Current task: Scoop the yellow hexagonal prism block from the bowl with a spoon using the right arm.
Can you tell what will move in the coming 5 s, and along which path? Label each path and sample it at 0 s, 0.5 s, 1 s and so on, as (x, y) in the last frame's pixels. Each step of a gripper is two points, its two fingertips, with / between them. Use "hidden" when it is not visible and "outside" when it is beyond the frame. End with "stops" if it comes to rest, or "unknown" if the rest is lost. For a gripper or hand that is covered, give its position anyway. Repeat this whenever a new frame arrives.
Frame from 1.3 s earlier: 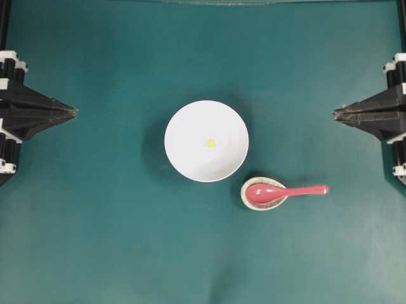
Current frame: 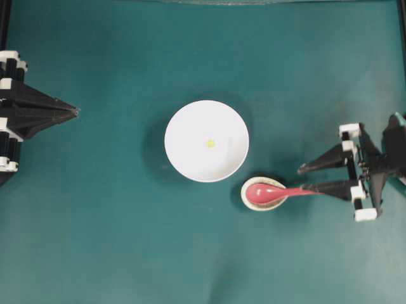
red spoon: (285, 193) (285, 193) (285, 193) (284, 191) (283, 190) (276, 181) (258, 155) (244, 139) (240, 139) (227, 140) (203, 137)
yellow hexagonal block: (211, 143) (211, 143) (211, 143) (211, 143) (211, 143) (211, 143) (211, 143) (211, 143) (210, 143) (200, 143) (177, 137)
robot's right gripper: (308, 196)/(302, 163) (305, 209)/(300, 177) (300, 206)/(297, 175) (298, 206)/(295, 176) (296, 199)/(294, 177) (294, 199)/(291, 176) (270, 159)/(273, 138) (255, 146)/(260, 127) (249, 144)/(254, 124) (236, 147)/(242, 128) (207, 140)/(213, 121)

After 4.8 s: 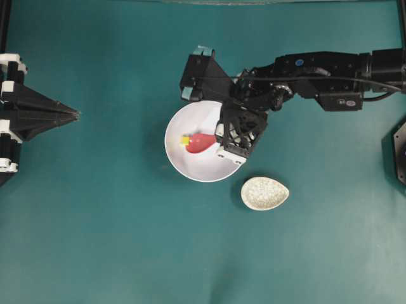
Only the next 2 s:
red spoon: (211, 141) (197, 133) (201, 121) (214, 105) (226, 100)
yellow hexagonal block: (185, 141) (170, 134) (173, 122) (187, 106) (202, 101)
robot's right gripper: (216, 144)/(222, 125) (198, 134)/(204, 115) (202, 127)/(208, 107) (238, 113)/(242, 90) (242, 112)/(246, 88)

